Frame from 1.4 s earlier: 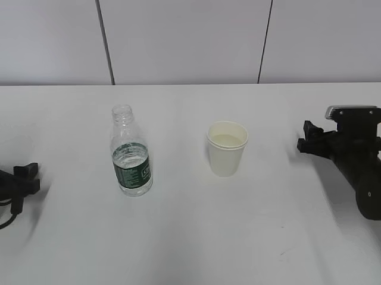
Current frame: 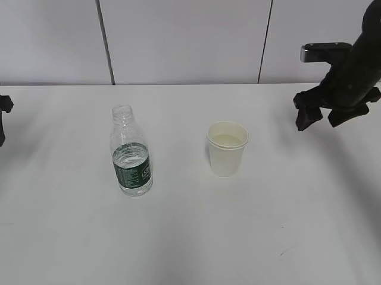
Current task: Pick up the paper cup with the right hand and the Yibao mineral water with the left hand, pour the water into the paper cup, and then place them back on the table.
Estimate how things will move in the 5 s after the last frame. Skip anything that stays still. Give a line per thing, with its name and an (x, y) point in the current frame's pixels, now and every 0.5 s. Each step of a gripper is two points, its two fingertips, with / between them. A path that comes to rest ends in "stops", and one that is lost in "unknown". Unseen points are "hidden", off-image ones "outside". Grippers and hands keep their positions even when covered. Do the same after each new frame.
robot's left gripper: outside outside/(2, 134) outside outside outside stops
robot's right gripper: (304, 127)/(333, 123) (322, 127)/(353, 122) (325, 110)/(357, 105) (361, 89)/outside outside outside outside outside outside outside outside

